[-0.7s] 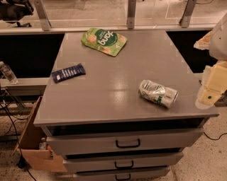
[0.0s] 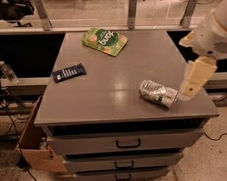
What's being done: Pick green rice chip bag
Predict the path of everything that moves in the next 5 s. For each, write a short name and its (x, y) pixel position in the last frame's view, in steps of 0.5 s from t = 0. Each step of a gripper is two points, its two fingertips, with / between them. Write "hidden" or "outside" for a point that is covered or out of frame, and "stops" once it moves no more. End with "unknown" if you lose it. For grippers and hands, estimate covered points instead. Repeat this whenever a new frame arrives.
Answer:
robot gripper: (184, 98)/(180, 43) (143, 78)/(143, 33) (123, 69)/(128, 28) (114, 64)/(123, 26) (106, 59)/(118, 24) (94, 54)/(110, 25) (89, 49)/(106, 25) (91, 46)/(107, 25) (93, 46)/(108, 26) (94, 46)/(106, 29) (95, 44)/(100, 35)

